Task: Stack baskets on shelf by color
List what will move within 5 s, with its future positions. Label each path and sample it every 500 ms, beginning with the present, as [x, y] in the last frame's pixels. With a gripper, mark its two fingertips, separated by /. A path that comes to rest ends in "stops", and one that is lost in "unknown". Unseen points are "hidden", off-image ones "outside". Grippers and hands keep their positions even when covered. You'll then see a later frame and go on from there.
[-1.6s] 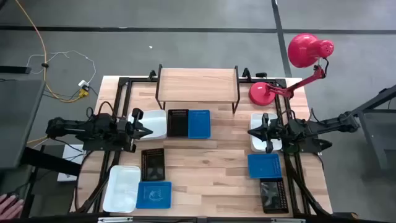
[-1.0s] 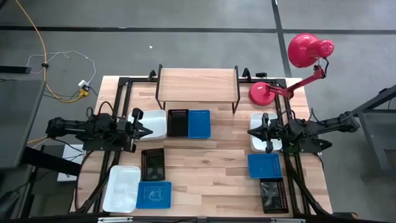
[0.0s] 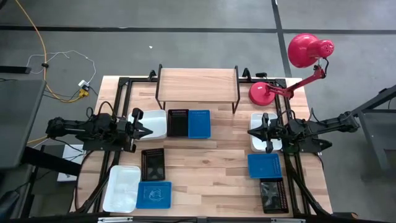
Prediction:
blue plastic basket: [264, 166] [264, 166] [264, 166] [264, 166] [264, 166] [264, 166] [264, 167] [264, 169] [251, 156] [229, 132] [207, 108]
robot's right gripper: [247, 132]/[247, 132] [247, 132]/[247, 132] [247, 132]/[247, 132] [259, 127]/[259, 127] [252, 158]/[252, 157] [271, 173]/[277, 171] [274, 164]/[281, 163] [274, 163]/[279, 162] [273, 160]/[273, 160] [236, 132]/[236, 132] [212, 91]/[212, 91]

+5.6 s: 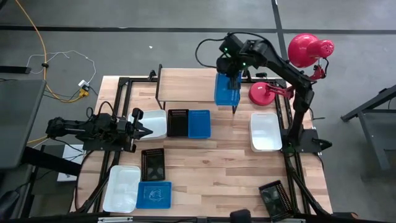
robot's right gripper: [224, 75]/[224, 75] [222, 75]/[222, 75] [222, 76]/[222, 75] [221, 74]/[221, 67] [221, 101]/[220, 95] [228, 120]/[228, 118] [226, 109]/[226, 109] [228, 100]/[228, 100] [227, 102]/[227, 102] [223, 135]/[223, 135] [204, 146]/[204, 144]

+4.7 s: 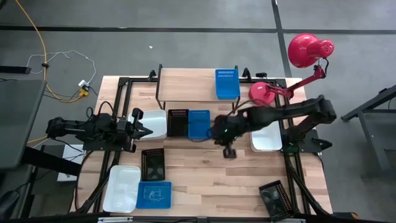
blue plastic basket: [199, 124] [199, 124] [199, 124] [199, 125] [206, 145] [211, 117] [221, 86] [235, 76] [232, 76] [228, 79] [227, 78]
robot's right gripper: [214, 144]/[214, 144] [201, 144]/[201, 137] [199, 142]/[200, 133] [199, 140]/[200, 137] [211, 154]/[211, 153] [212, 142]/[212, 142] [231, 100]/[231, 100] [236, 88]/[236, 88] [237, 92]/[237, 92] [230, 92]/[230, 92] [230, 92]/[230, 92]

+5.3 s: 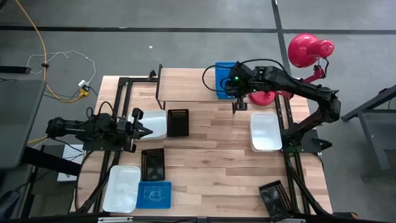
robot's left gripper: [152, 133]/[152, 133] [152, 133]/[152, 133] [152, 133]/[152, 133] [152, 133]/[152, 133] [152, 133]/[152, 133] [152, 133]/[152, 133] [152, 133]/[152, 133] [152, 133]/[152, 133] [152, 133]/[152, 133] [152, 133]/[152, 133] [139, 116]/[139, 116]
robot's right gripper: [230, 93]/[230, 92] [229, 93]/[229, 88] [228, 92]/[229, 88] [229, 89]/[229, 89] [226, 91]/[226, 91] [226, 92]/[226, 91] [227, 94]/[228, 85] [229, 90]/[229, 89] [237, 110]/[237, 109] [234, 119]/[234, 119] [230, 118]/[230, 118]

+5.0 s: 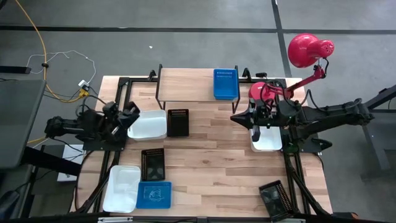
blue basket with white drawing: [153, 195] [153, 195] [153, 195] [153, 195] [154, 197] [169, 187] [196, 132] [214, 83] [222, 81] stops
robot's left gripper: [139, 116]/[139, 116] [166, 143]/[166, 144] [166, 183]/[160, 189] [174, 190]/[166, 194] [175, 188]/[168, 190] [177, 184]/[177, 185] [188, 99]/[188, 99] [205, 67]/[205, 67] [216, 66]/[216, 66] [217, 65]/[217, 67] [216, 62]/[217, 69]
robot's right gripper: [230, 118]/[230, 118] [231, 125]/[231, 125] [233, 132]/[233, 132] [235, 131]/[235, 131] [235, 130]/[235, 130] [234, 129]/[234, 129] [234, 126]/[234, 126] [234, 122]/[234, 122] stops

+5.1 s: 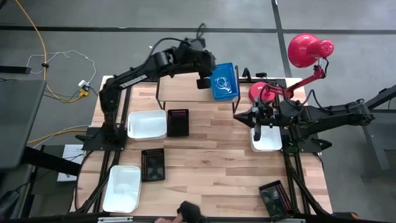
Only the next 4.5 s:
robot's left gripper: [215, 60]/[216, 67] [202, 66]/[202, 66] [178, 82]/[178, 82] [159, 90]/[159, 90] [159, 92]/[159, 92] [162, 92]/[162, 92] stops
robot's right gripper: [233, 116]/[233, 116] [224, 90]/[224, 90] [217, 67]/[217, 67] [216, 61]/[216, 61] [216, 61]/[216, 61] [200, 82]/[200, 82] [204, 78]/[204, 78] [211, 77]/[211, 77] [214, 75]/[214, 75] [213, 105]/[213, 105]

